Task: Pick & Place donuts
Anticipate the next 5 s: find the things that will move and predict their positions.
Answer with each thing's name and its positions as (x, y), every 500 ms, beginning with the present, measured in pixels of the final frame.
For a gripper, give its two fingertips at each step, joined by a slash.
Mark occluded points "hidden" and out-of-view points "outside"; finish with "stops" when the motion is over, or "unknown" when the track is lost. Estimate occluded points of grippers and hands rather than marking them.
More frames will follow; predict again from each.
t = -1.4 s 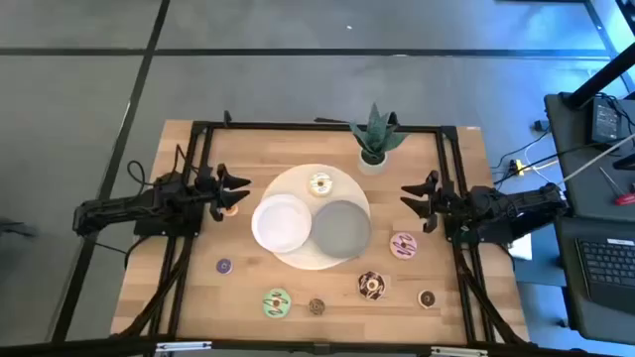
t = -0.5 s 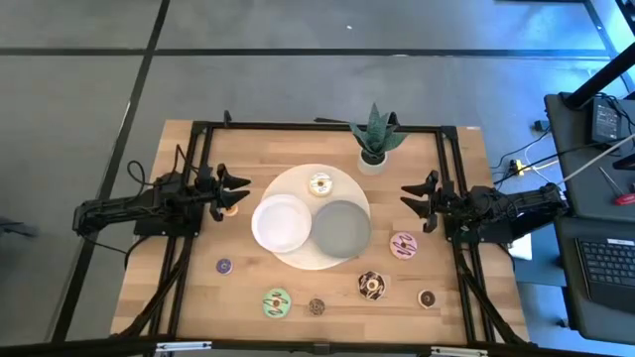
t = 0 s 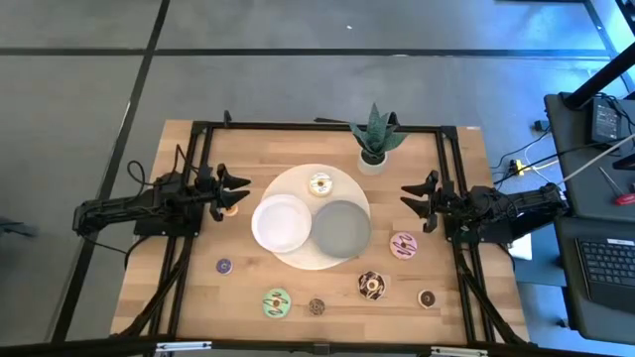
robot's left gripper: (251, 183)/(250, 192) (251, 183)/(250, 192) (251, 183)/(250, 192) (250, 183)/(250, 192) (250, 183)/(250, 191) (247, 171)/(249, 179) (247, 171)/(249, 179) (249, 175)/(251, 183) (250, 178)/(252, 187) stops
robot's right gripper: (400, 198)/(401, 188) (400, 198)/(401, 188) (400, 198)/(401, 188) (400, 198)/(401, 188) (400, 199)/(400, 190) (399, 200)/(401, 186) (394, 203)/(397, 189) (388, 201)/(391, 189) (405, 228)/(414, 219) (406, 243)/(415, 236) (406, 244)/(414, 237)

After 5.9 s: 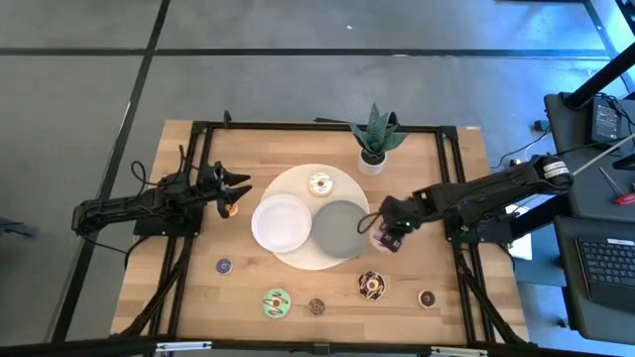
pink striped donut: (383, 238) (343, 214) stops
robot's left gripper: (250, 178)/(252, 186) (250, 178)/(252, 186) (250, 178)/(252, 187) (251, 179)/(252, 187) (243, 170)/(247, 177) (225, 197)/(233, 202) (221, 203)/(229, 208) (224, 203)/(232, 208) (225, 204)/(234, 208) (231, 206)/(237, 210) (233, 209)/(235, 210)
robot's right gripper: (385, 232)/(387, 230) (347, 209)/(348, 206) (344, 208)/(345, 205) (344, 212)/(346, 206) (348, 209)/(353, 198) (350, 205)/(355, 193) stops

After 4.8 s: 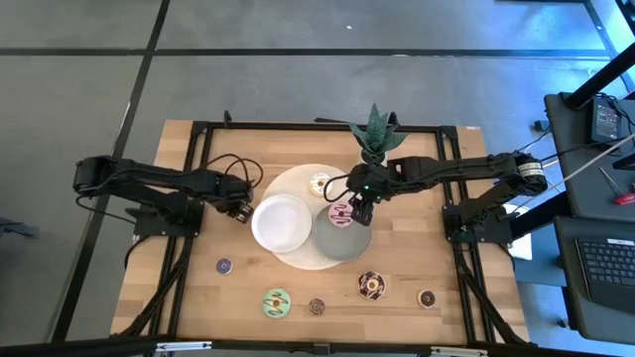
robot's left gripper: (233, 209)/(236, 211) (248, 201)/(249, 201) (276, 206)/(276, 206) (279, 213)/(279, 213) (278, 208)/(279, 209) (279, 208)/(279, 209) (276, 208)/(278, 210) (274, 208)/(277, 212) (276, 186)/(279, 191) (276, 179)/(280, 184) (276, 179)/(279, 184)
robot's right gripper: (350, 204)/(355, 192) (351, 204)/(355, 192) (349, 204)/(353, 192) (348, 204)/(353, 192) (348, 204)/(353, 192) (348, 204)/(353, 192) (348, 204)/(353, 192) (348, 204)/(353, 192) (335, 198)/(340, 186) (326, 181)/(333, 172) (324, 182)/(331, 174)

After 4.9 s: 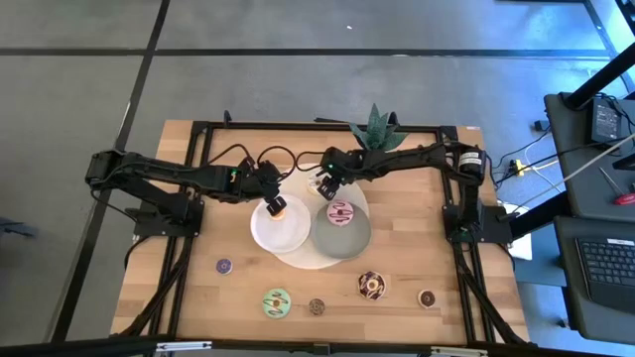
white iced donut: (317, 183) (314, 183) (311, 183) (309, 183) (309, 183) (314, 184) (332, 224) (339, 235) stops
robot's left gripper: (276, 179)/(279, 184) (276, 179)/(279, 184) (275, 179)/(279, 184) (276, 180)/(279, 184) (276, 180)/(279, 184) (274, 179)/(277, 184) (265, 180)/(269, 185) (267, 188)/(270, 192) (267, 189)/(271, 194) (267, 188)/(271, 193) (268, 182)/(272, 186)
robot's right gripper: (325, 182)/(332, 173) (321, 181)/(327, 176) (318, 181)/(324, 176) (315, 182)/(320, 178) (315, 180)/(316, 178) (312, 178)/(313, 176) (338, 215)/(339, 214) (345, 230)/(346, 228) (347, 231)/(348, 229) (342, 232)/(348, 224) (365, 273)/(368, 261)

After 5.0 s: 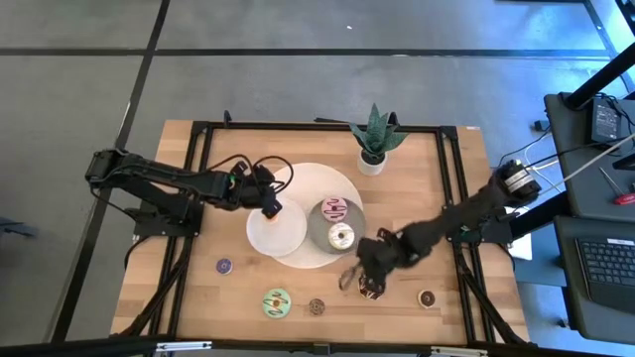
large chocolate striped donut: (371, 286) (371, 286) (371, 286) (366, 266) (357, 237) (352, 225) stops
robot's right gripper: (365, 273)/(368, 261) (373, 280)/(376, 268) (372, 283)/(376, 272) (374, 273)/(375, 269) (357, 224)/(358, 219) (351, 219)/(351, 216) (352, 219)/(352, 216) (353, 219)/(353, 216) stops

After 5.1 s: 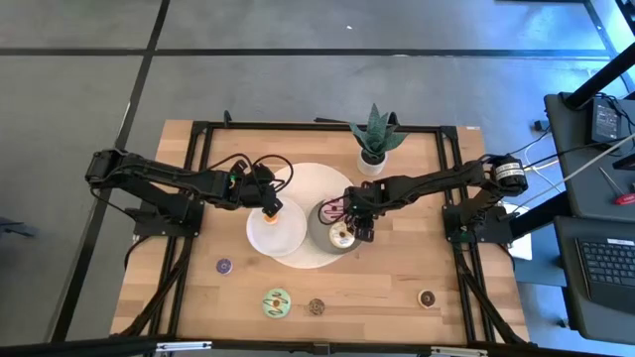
robot's left gripper: (269, 179)/(273, 184) (269, 179)/(273, 184) (269, 181)/(273, 185) (253, 220)/(256, 225) (227, 245)/(231, 249) (223, 255)/(226, 260) (221, 259)/(225, 263) stops
robot's right gripper: (355, 223)/(357, 213) (357, 225)/(359, 210) (362, 217)/(366, 202) (358, 216)/(365, 199) stops

